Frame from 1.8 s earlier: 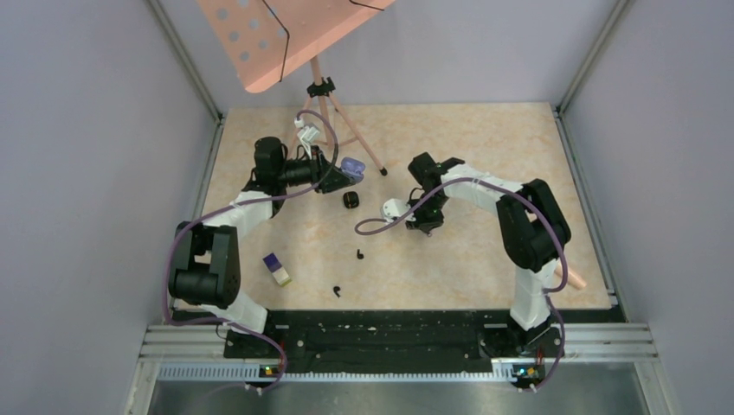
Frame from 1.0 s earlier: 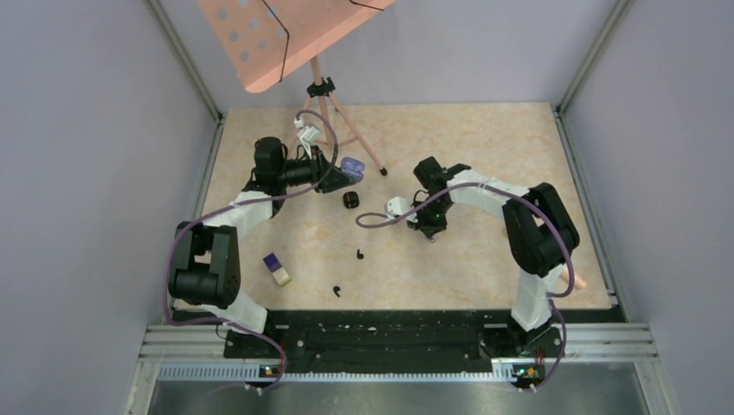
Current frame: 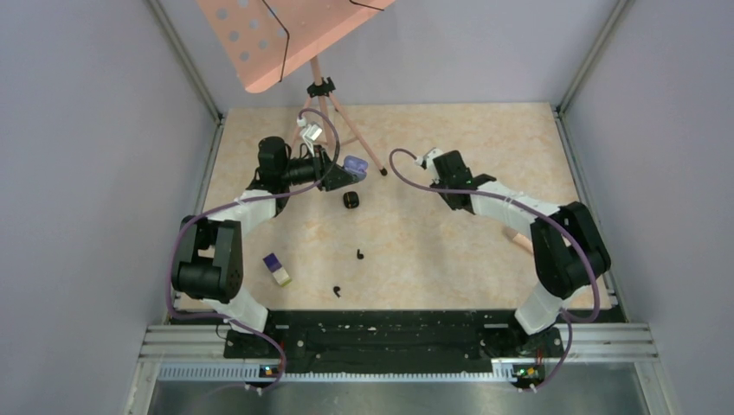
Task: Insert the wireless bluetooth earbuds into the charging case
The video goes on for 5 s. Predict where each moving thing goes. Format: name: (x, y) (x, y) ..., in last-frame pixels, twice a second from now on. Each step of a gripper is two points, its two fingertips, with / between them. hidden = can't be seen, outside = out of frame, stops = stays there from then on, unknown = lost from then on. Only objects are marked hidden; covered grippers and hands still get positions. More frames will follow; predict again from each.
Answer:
lavender charging case: (356, 167) (353, 166) (350, 170) (347, 172) (346, 172) (346, 172) (346, 170) (346, 169) (346, 169) (343, 169) (338, 169)
purple earbud: hidden (451, 221) (451, 221) hidden hidden (451, 221) (446, 226) (438, 234) (428, 242) stops
robot's right gripper: (458, 197)/(459, 196) (420, 206)/(433, 193) (442, 214)/(444, 207) (443, 222)/(443, 222) (447, 220)/(447, 219) (455, 213)/(455, 212) (450, 223)/(451, 222) (441, 234)/(442, 233) (433, 240)/(433, 239) (427, 244)/(428, 242) (417, 227)/(417, 224)

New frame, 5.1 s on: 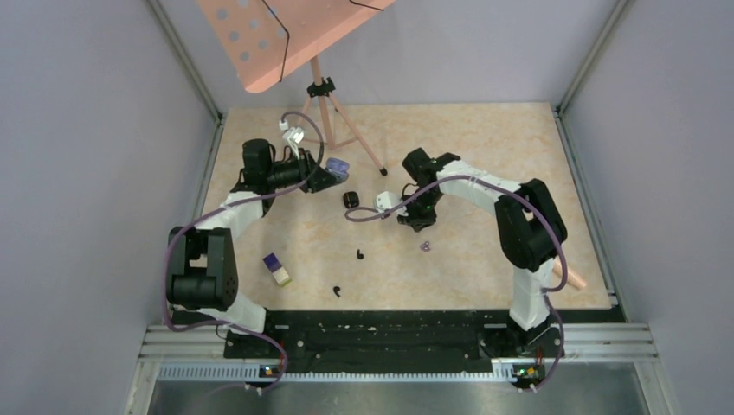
lavender charging case: (337, 169) (332, 170) (331, 170) (331, 170) (344, 158) (360, 143) (374, 130) (373, 127) stops
robot's left gripper: (337, 177)/(341, 179) (332, 179)/(336, 180) (332, 179)/(336, 181) (332, 179)/(336, 181) (351, 179)/(355, 181) (375, 150)/(379, 154) (376, 140)/(381, 144) stops
robot's right gripper: (416, 231)/(415, 228) (418, 243)/(416, 240) (422, 247)/(420, 244) (423, 248)/(423, 247) (415, 192)/(415, 191) (398, 125)/(399, 124) (391, 118)/(391, 118) (379, 121)/(380, 121) (374, 120)/(375, 120) stops

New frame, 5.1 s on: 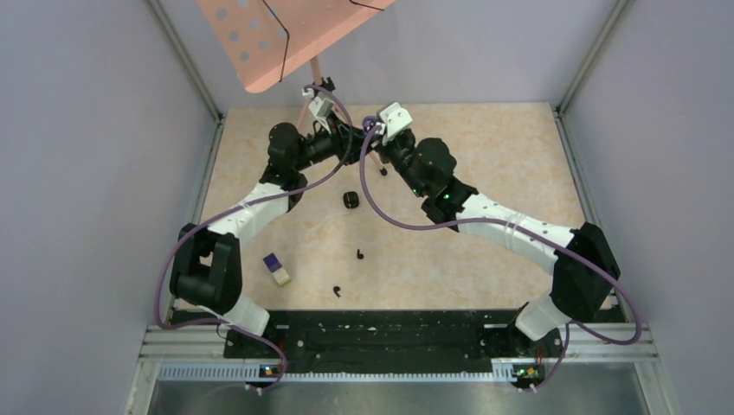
lavender charging case: (370, 125) (369, 125) (368, 126) (368, 129) (369, 131) (373, 138) (376, 144) (376, 144) (375, 144) (375, 150) (376, 156)
robot's left gripper: (377, 136)/(381, 141) (376, 137)/(381, 141) (375, 137)/(379, 142) (374, 139)/(379, 144) (375, 142)/(379, 146) (377, 147)/(380, 153) (377, 153)/(380, 159) (377, 152)/(380, 159) (377, 152)/(380, 159) (378, 157)/(380, 164) (378, 163)/(379, 169)
robot's right gripper: (372, 121)/(372, 121) (370, 123)/(371, 123) (370, 126)/(373, 124) (369, 129)/(378, 122) (364, 133)/(383, 117) (384, 119)/(397, 108) (382, 145)/(388, 138) (376, 149)/(381, 143) (374, 146)/(377, 143) (374, 150)/(374, 149) (375, 154)/(375, 153)

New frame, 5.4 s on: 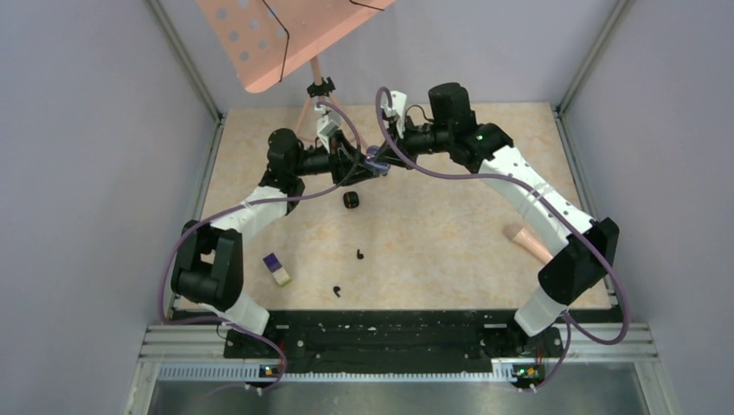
robot's right gripper: (373, 159)/(374, 158) (375, 162)/(375, 161) (375, 164)/(376, 159) (376, 162)/(376, 160) (378, 164)/(378, 163) (378, 166)/(379, 166) (379, 167)/(379, 166) (379, 168)/(380, 167) (379, 165)/(379, 164) (375, 171)/(377, 161) (383, 163)/(389, 138)

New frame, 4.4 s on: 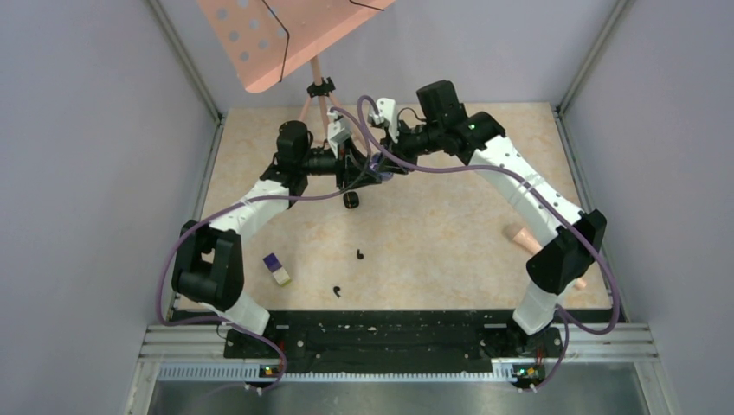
lavender charging case: (382, 167) (382, 164) (382, 159) (388, 167) (409, 194) (410, 202) (407, 202) (407, 202) (407, 202) hidden hidden
black charging case: (351, 199) (351, 199) (351, 199) (351, 199) hidden (351, 199) (352, 200) (355, 200) (365, 209) (378, 229) (391, 248)
robot's left gripper: (381, 172)/(382, 180) (382, 169)/(383, 177) (383, 168)/(384, 175) (387, 171)/(390, 174) (412, 208)/(417, 207) (374, 185)/(393, 184) (333, 189)/(351, 185) (347, 200)/(363, 199) (367, 208)/(380, 211) (377, 231)/(393, 244) (324, 198)/(352, 202)
robot's right gripper: (376, 170)/(377, 162) (384, 163)/(390, 138) (380, 176)/(386, 152) (405, 188)/(416, 164) (431, 197)/(448, 178) (422, 196)/(436, 180) (402, 185)/(409, 174) (411, 189)/(419, 178) (423, 196)/(432, 184) (429, 235)/(429, 218) (400, 240)/(399, 220)

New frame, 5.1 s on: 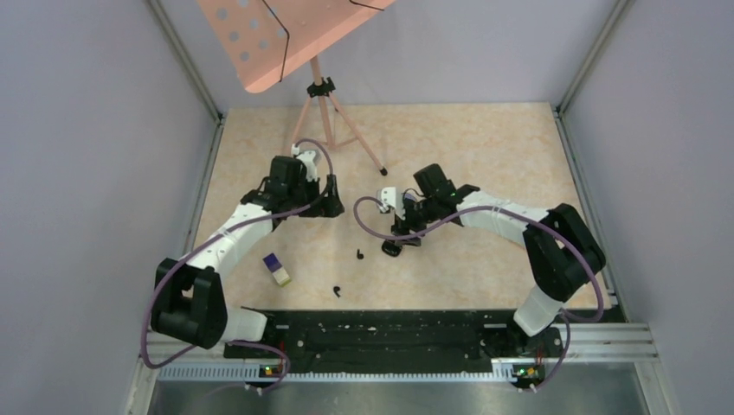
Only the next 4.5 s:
black charging case: (391, 248) (392, 247) (393, 247) (393, 246) hidden (390, 159) (389, 155) (389, 153) (389, 157) (388, 163)
robot's left gripper: (316, 209)/(344, 209) (315, 213)/(341, 208) (313, 212)/(338, 205) (320, 211)/(343, 204) (353, 170)/(365, 175) (373, 162)/(380, 175) (388, 158)/(392, 168) (390, 159)/(393, 164) (385, 158)/(386, 163) (385, 162)/(385, 168)
robot's right gripper: (396, 243)/(396, 223) (391, 250)/(399, 232) (392, 253)/(398, 236) (392, 250)/(396, 239) (392, 186)/(396, 171) (394, 166)/(397, 152) (391, 162)/(395, 147) (391, 161)/(396, 147) (414, 162)/(429, 129) (393, 169)/(401, 148)

